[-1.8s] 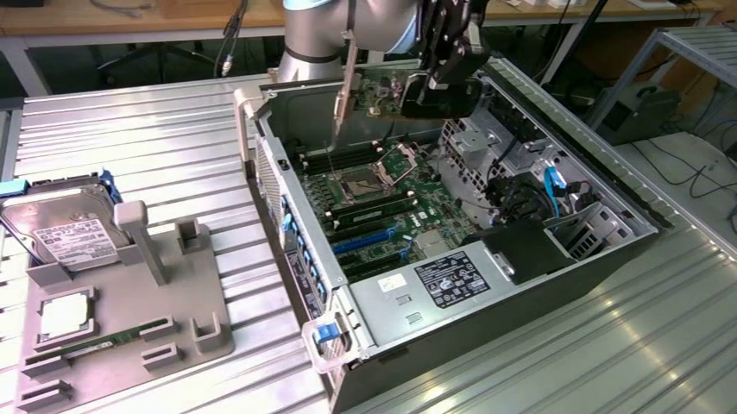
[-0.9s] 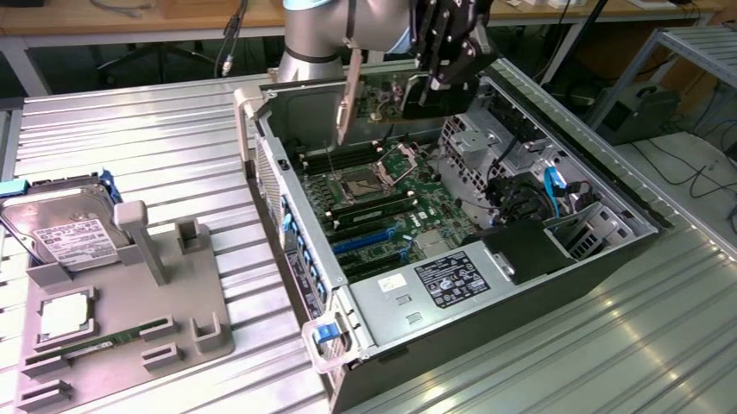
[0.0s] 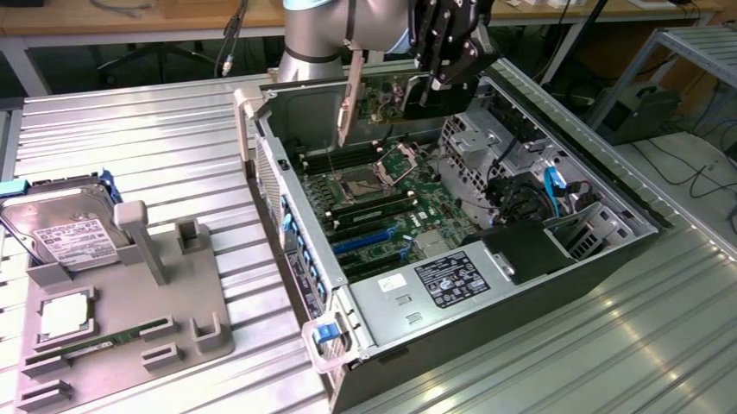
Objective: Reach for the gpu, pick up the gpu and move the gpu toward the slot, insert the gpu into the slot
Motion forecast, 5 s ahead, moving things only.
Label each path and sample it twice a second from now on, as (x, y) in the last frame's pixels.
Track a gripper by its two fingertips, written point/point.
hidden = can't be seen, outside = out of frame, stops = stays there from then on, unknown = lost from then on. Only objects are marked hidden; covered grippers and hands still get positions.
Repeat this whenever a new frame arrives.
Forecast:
graphics card: (408, 98) (408, 99) (408, 101) (409, 102) (409, 103) (406, 110) (404, 116) (401, 122) (401, 127) (400, 131) (399, 136)
gripper: (420, 92)/(428, 102) (420, 93)/(427, 102) (421, 93)/(429, 103) (420, 96)/(428, 105) (421, 98)/(429, 108) (421, 102)/(428, 112) (416, 110)/(423, 120) (412, 115)/(419, 125) (412, 120)/(418, 129) (410, 123)/(417, 132) (410, 127)/(417, 137)

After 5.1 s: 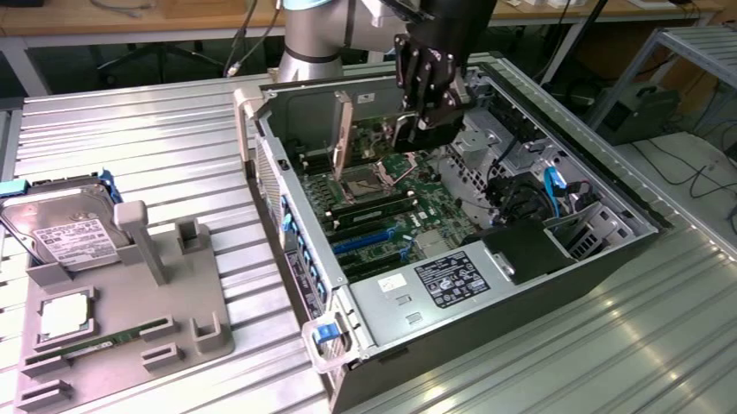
graphics card: (398, 137) (397, 142) (396, 147) (394, 152) (393, 157) (392, 162) (390, 167) (389, 172) (386, 176) (385, 179) (384, 183)
gripper: (409, 128)/(416, 138) (407, 136)/(414, 145) (408, 140)/(415, 150) (406, 145)/(413, 154) (404, 150)/(411, 159) (402, 155)/(409, 165) (402, 159)/(408, 169) (401, 163)/(407, 172) (397, 167)/(403, 177) (397, 171)/(404, 181) (397, 175)/(403, 185)

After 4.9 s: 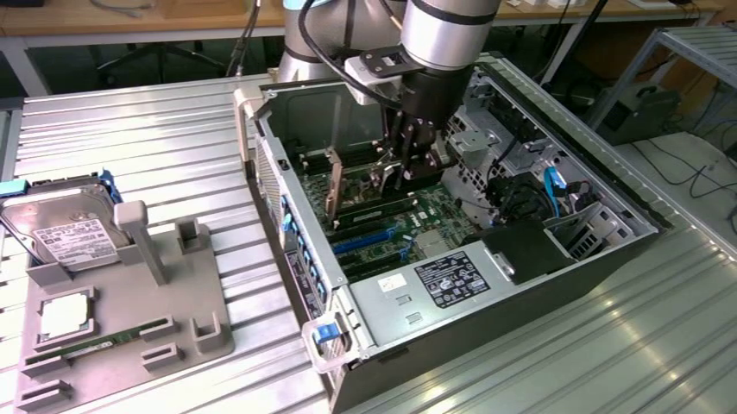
graphics card: (385, 182) (383, 186) (382, 191) (380, 195) (379, 199) (377, 203) (375, 207) (373, 211) (371, 215) stops
gripper: (397, 174)/(403, 184) (395, 179)/(401, 189) (392, 183)/(398, 193) (391, 188)/(397, 198) (389, 194)/(396, 204) (388, 199)/(394, 209) (385, 204)/(390, 214) (381, 207)/(386, 217) (379, 211)/(384, 221) stops

